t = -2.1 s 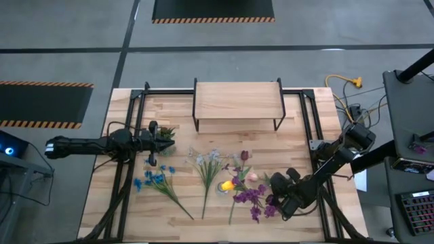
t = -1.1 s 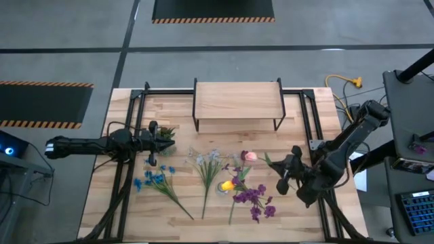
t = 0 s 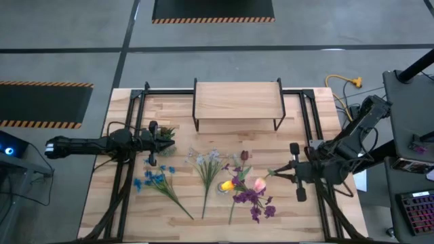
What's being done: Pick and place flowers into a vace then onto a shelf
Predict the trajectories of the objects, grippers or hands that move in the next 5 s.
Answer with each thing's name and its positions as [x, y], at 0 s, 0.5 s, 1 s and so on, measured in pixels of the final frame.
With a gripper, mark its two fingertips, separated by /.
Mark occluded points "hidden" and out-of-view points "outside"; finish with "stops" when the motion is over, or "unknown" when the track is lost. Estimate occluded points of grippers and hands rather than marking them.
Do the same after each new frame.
pink tulip: [268, 178] [278, 172] [285, 168] [280, 173] [267, 184] [266, 184] [266, 184] [257, 190] [250, 194] stops
robot's right gripper: [271, 173]/[271, 173] [280, 166]/[280, 165] [281, 165]/[280, 165] [271, 174]/[271, 174] [263, 182]/[263, 181] [262, 182]/[262, 182] [263, 181]/[263, 181] [255, 188]/[255, 188] [251, 192]/[251, 192] stops

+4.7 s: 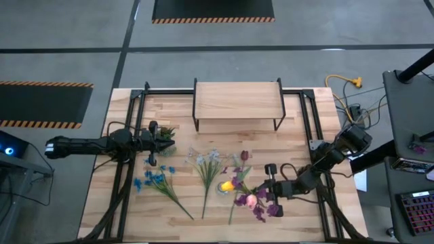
robot's right gripper: [251, 192]/[251, 191] [251, 191]/[251, 191] [251, 193]/[250, 184] [257, 192]/[255, 176] [266, 184]/[263, 170] [270, 187]/[267, 173] [262, 165]/[262, 158] [264, 156]/[264, 156] [275, 153]/[275, 153] [273, 146]/[273, 146] [274, 145]/[274, 145]

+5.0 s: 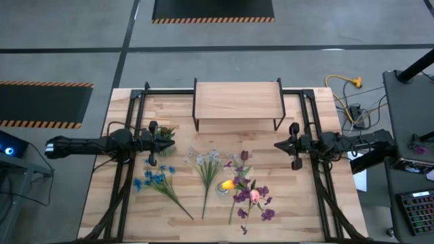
robot's left gripper: [175, 143]/[175, 143] [175, 143]/[175, 143] [175, 139]/[175, 143] [167, 128]/[166, 134] [176, 132]/[176, 135] [167, 138]/[171, 139] [176, 153]/[181, 154] [178, 178]/[184, 178] [171, 188]/[178, 188] [168, 195]/[175, 194] [168, 196]/[174, 196]
robot's right gripper: [274, 145]/[274, 145] [275, 143]/[275, 143] [276, 141]/[276, 141] [275, 142]/[275, 142] [276, 141]/[276, 141] [280, 138]/[280, 138] stops

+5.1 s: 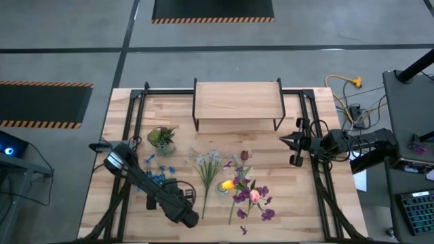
bright blue flower bunch: [161, 185] [163, 186] [165, 190] [169, 189] [170, 189] [172, 186] [174, 181] [179, 173] [186, 161] [197, 158] [219, 169]
robot's left gripper: [168, 196]/[174, 196] [169, 196]/[175, 196] [167, 205]/[170, 206] [165, 204]/[169, 205] [165, 203]/[171, 204] [168, 203]/[170, 203] [166, 198]/[166, 198] [174, 186]/[174, 186] [184, 168]/[184, 168] [191, 162]/[191, 162] [213, 173]/[213, 173]

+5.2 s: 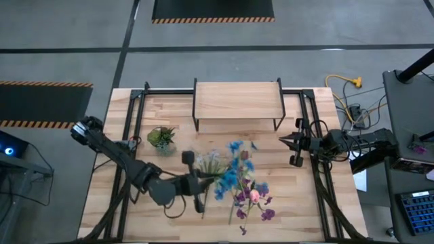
bright blue flower bunch: [228, 174] [208, 178] [205, 173] [212, 171] [216, 168] [221, 171] [223, 170] [224, 168] stops
robot's left gripper: [218, 173]/[218, 173] [208, 175]/[208, 175] [210, 177]/[210, 177] [216, 177]/[216, 177] [219, 176]/[219, 176] [223, 181]/[223, 181] [224, 179]/[224, 184] [222, 178]/[223, 189] [213, 175]/[214, 185] [207, 176]/[209, 184] [201, 172]/[206, 178]

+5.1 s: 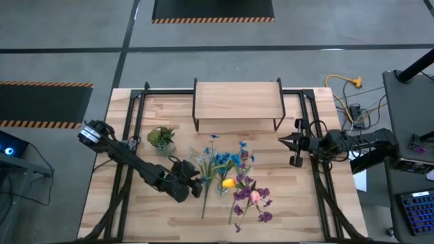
pale blue flower bunch: [207, 176] [206, 175] [205, 175] [204, 174] [201, 171] [200, 160] [199, 149] [198, 142] [198, 144] [204, 147] [212, 161]
robot's left gripper: [202, 174]/[207, 179] [204, 178]/[211, 183] [204, 181]/[211, 185] [201, 180]/[208, 185] [199, 181]/[199, 181] [191, 174]/[191, 174] [193, 159]/[193, 159] [192, 154]/[192, 154] [191, 157]/[191, 157] [192, 159]/[193, 159] [196, 164]/[196, 165]

